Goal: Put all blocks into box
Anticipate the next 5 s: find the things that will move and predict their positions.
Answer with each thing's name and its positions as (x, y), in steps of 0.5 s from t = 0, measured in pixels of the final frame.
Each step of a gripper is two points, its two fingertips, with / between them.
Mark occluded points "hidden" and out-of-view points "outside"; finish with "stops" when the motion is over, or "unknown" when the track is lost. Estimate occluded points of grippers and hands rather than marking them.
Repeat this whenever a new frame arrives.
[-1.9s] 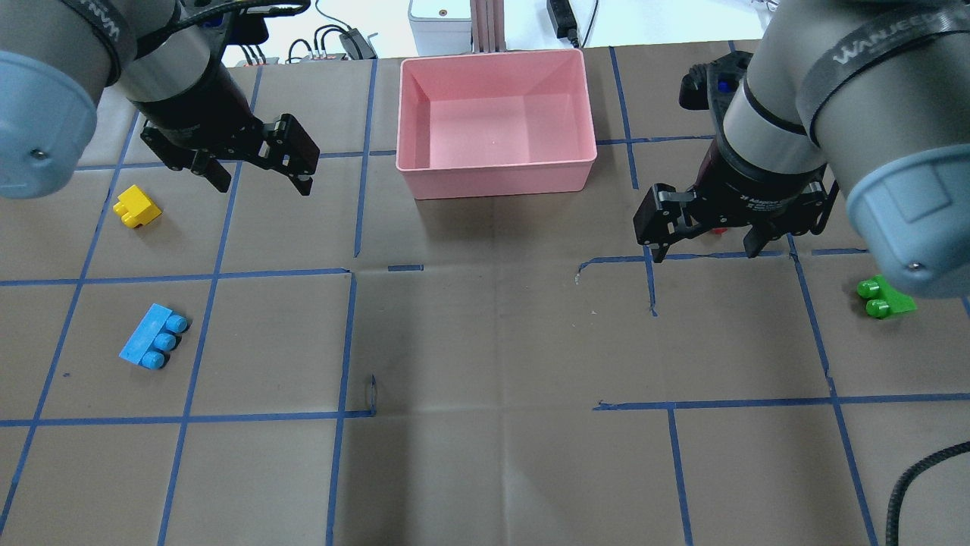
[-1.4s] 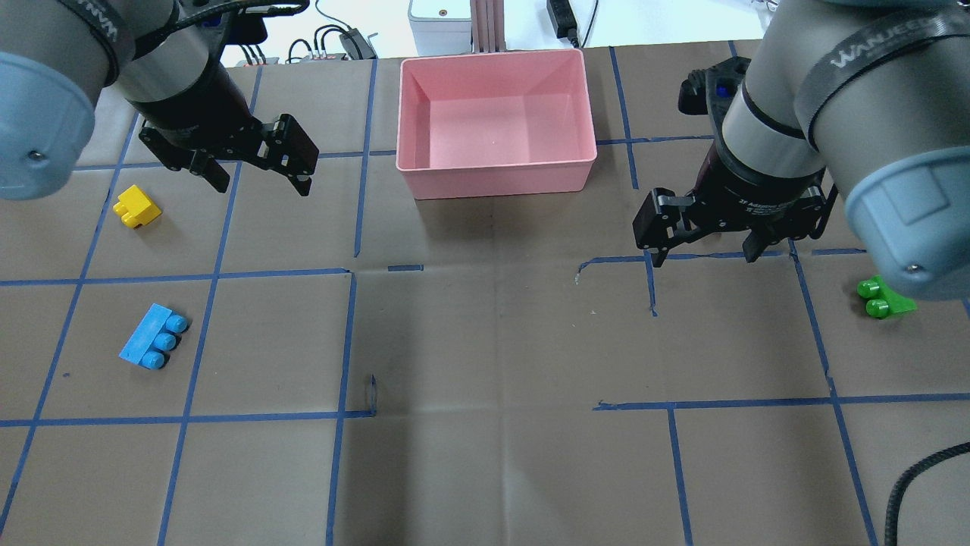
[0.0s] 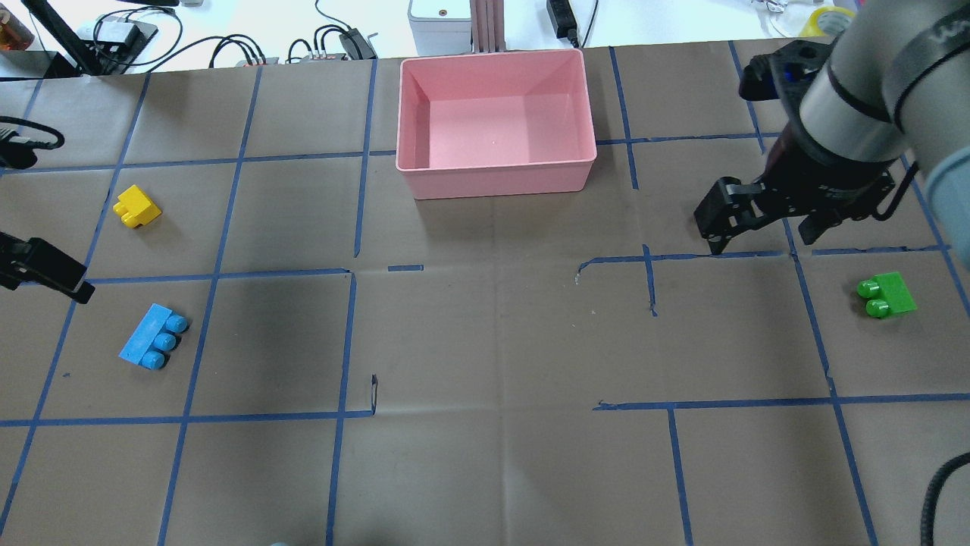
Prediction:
blue block: (153, 337) (153, 337) (153, 337) (153, 337) (153, 337) (153, 337) (153, 337) (152, 336) (149, 334) (135, 322) (92, 275)
green block: (887, 296) (887, 296) (887, 296) (887, 296) (887, 296) (887, 296) (887, 296) (896, 292) (921, 282) (933, 247) (869, 154)
robot's left gripper: (28, 283)/(92, 295) (17, 310)/(74, 329) (59, 301)/(111, 317) (82, 294)/(130, 308) (115, 313)/(161, 326) (130, 321)/(174, 334) (137, 325)/(180, 339) (142, 327)/(181, 341) (147, 329)/(177, 341) (132, 319)/(160, 330) (87, 272)/(117, 283)
robot's right gripper: (718, 246)/(802, 238) (865, 243)/(946, 235) (869, 252)/(942, 247) (861, 271)/(921, 261) (883, 277)/(942, 269) (871, 278)/(928, 270) (856, 292)/(910, 285) (856, 303)/(908, 296) (876, 314)/(913, 309) (914, 262)/(958, 256) (850, 161)/(899, 154)

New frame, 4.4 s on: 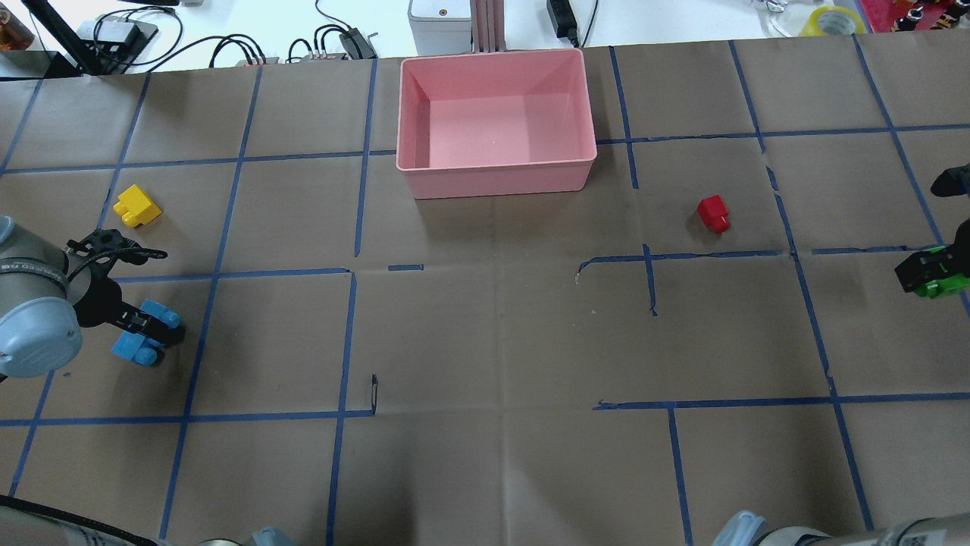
blue block: (147, 332) (106, 296) (55, 220) (97, 173) (148, 130) (212, 83) (316, 76) (424, 83) (444, 101) (446, 136) (446, 138)
green block: (938, 275) (921, 177) (721, 100) (620, 117) (531, 145) (486, 160) stops
robot's left gripper: (140, 325)/(168, 336) (103, 289)/(132, 301) (51, 216)/(84, 225) (58, 157)/(97, 158) (117, 131)/(156, 126) (203, 80)/(242, 75) (305, 56)/(342, 51) (407, 85)/(442, 79) (428, 101)/(461, 96) (407, 75)/(459, 65) (269, 31)/(329, 20)
robot's right gripper: (905, 285)/(946, 279) (883, 190)/(931, 183) (702, 108)/(744, 99) (503, 89)/(539, 85) (465, 91)/(506, 85) (484, 81)/(537, 73) (603, 101)/(665, 91) (658, 161)/(720, 153) (682, 190)/(738, 183) (691, 201)/(744, 195) (684, 217)/(733, 209)

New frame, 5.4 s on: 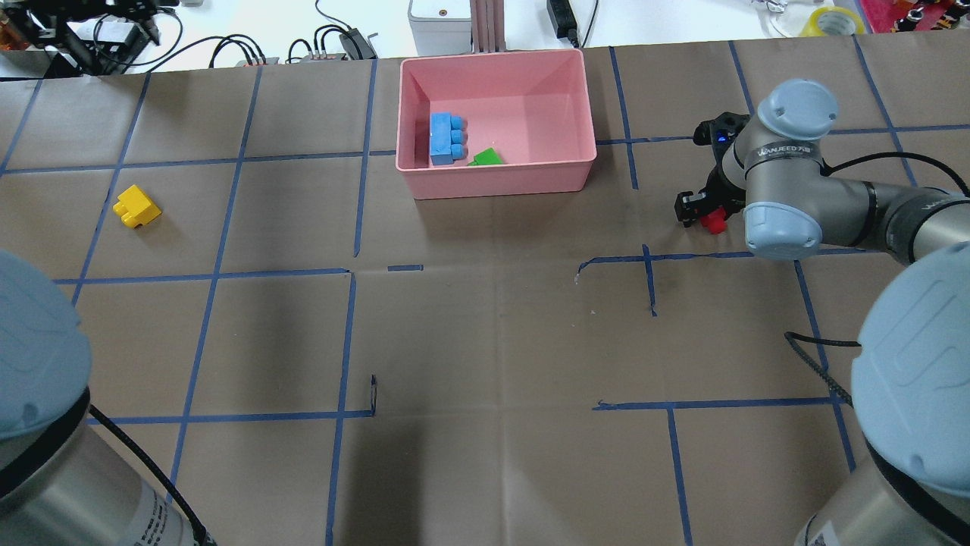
red block: (714, 214) (714, 203) (721, 164) (640, 109) (506, 49) (484, 55) (490, 88) (491, 100) stops
yellow block: (136, 206) (136, 206) (136, 206) (136, 206) (136, 206) (136, 206) (136, 206) (136, 206) (135, 206) (120, 190) (103, 155)
robot's left gripper: (85, 67)/(148, 47) outside/(26, 101) outside/(50, 128) (56, 189)/(94, 150) (93, 208)/(126, 169) (114, 228)/(146, 190) (117, 233)/(150, 196) (121, 230)/(150, 197) (129, 227)/(151, 202) (123, 220)/(145, 195) (86, 175)/(114, 148)
robot's right gripper: (686, 221)/(725, 215) (703, 214)/(722, 211) (719, 179)/(740, 176) (624, 121)/(644, 115) (487, 50)/(506, 43) (457, 46)/(486, 35) (453, 61)/(501, 42) (483, 72)/(533, 52) (554, 115)/(618, 95) (627, 232)/(703, 216) (667, 242)/(747, 231)

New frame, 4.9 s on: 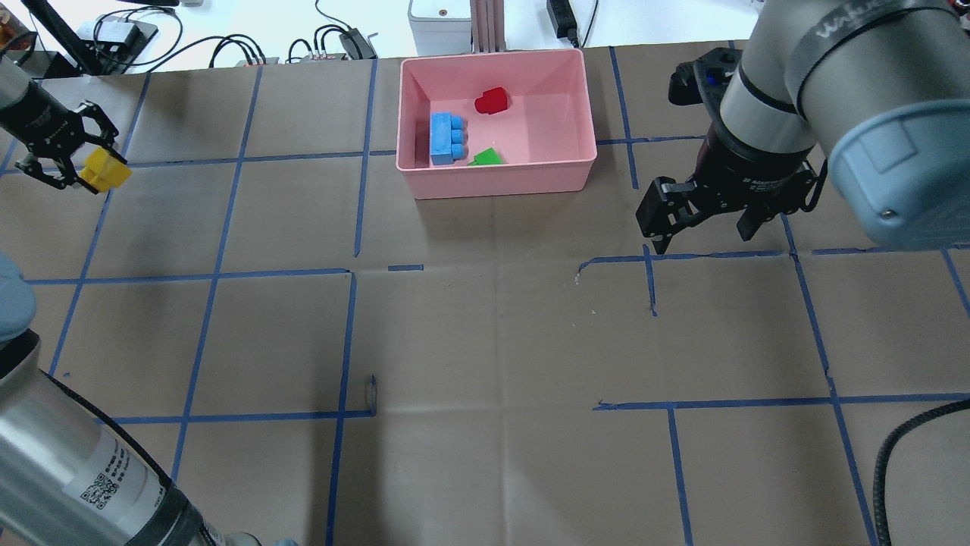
yellow block: (103, 170) (102, 110) (201, 88) (311, 80) (408, 77) (440, 90) (468, 103) stops
robot's left gripper: (97, 190)/(122, 164) (88, 132)/(123, 110) (186, 104)/(225, 90) (312, 92)/(350, 81) (397, 95)/(431, 84) (421, 107)/(454, 95) (415, 86)/(462, 67) (358, 76)/(416, 60) (254, 97)/(326, 96) (243, 154)/(318, 155) (241, 180)/(317, 180)
robot's right gripper: (660, 246)/(738, 235) (692, 232)/(777, 220) (696, 216)/(782, 204) (695, 209)/(781, 197) (693, 215)/(779, 204) (693, 217)/(778, 206) (692, 217)/(777, 206) (686, 209)/(768, 198) (675, 204)/(755, 194) stops

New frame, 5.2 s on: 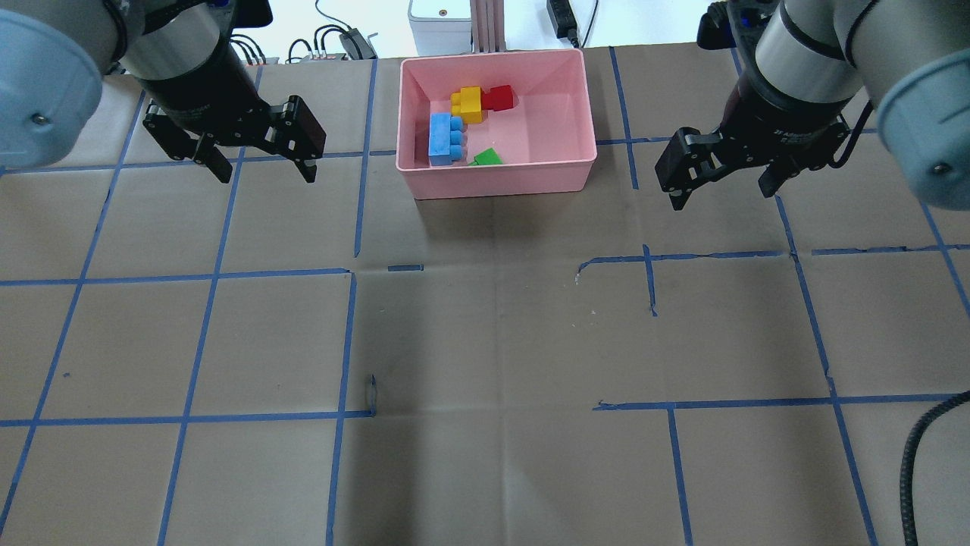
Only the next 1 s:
robot's left gripper: (234, 178)/(310, 177) (219, 174)/(296, 170) (212, 170)/(291, 166)

